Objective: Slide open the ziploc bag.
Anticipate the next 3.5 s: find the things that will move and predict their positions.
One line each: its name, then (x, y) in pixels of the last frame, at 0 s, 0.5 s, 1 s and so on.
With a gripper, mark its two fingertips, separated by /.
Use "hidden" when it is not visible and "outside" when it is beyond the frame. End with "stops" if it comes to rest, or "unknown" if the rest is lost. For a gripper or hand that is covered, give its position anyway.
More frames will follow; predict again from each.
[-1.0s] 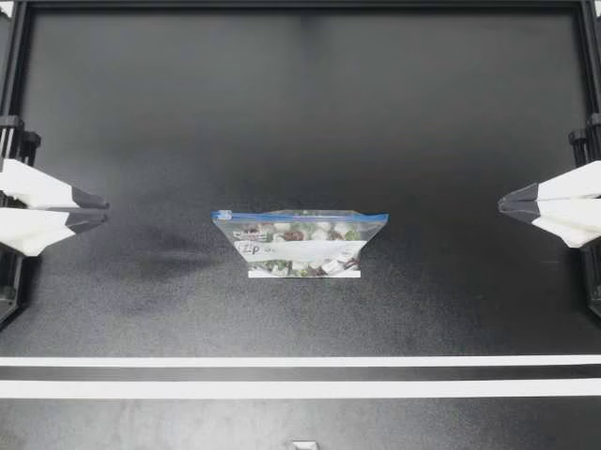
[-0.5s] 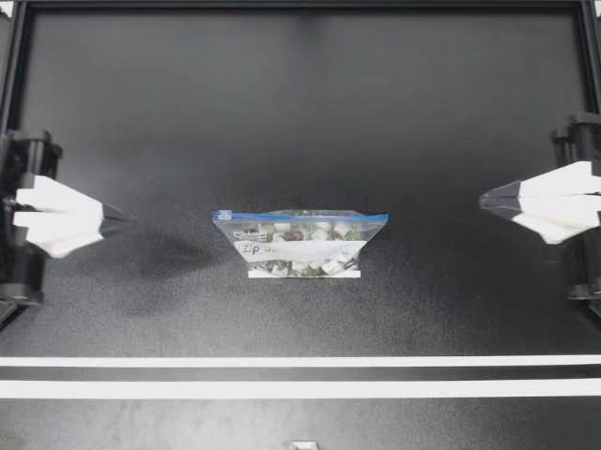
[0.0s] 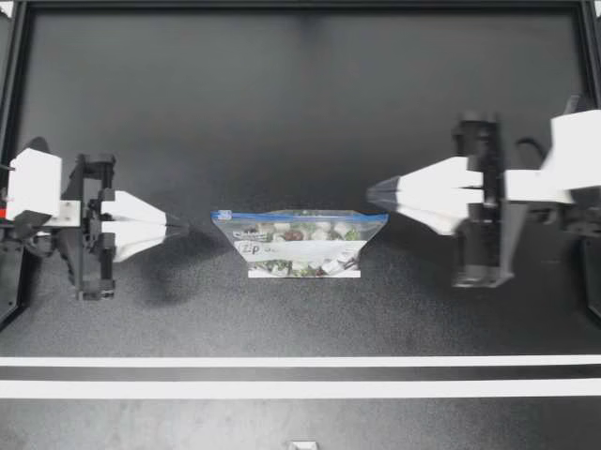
robot's left gripper: (175, 211)/(175, 216) (184, 192)/(189, 231) (210, 189)/(216, 227) (214, 204)/(216, 216) (216, 210)/(216, 210) stops
robot's right gripper: (390, 192)/(390, 192) (299, 199)/(301, 167) (243, 218)/(247, 165) (236, 228)/(239, 177) (231, 240)/(234, 191) (234, 227)/(235, 209) (250, 222)/(250, 216) (291, 220)/(291, 214)

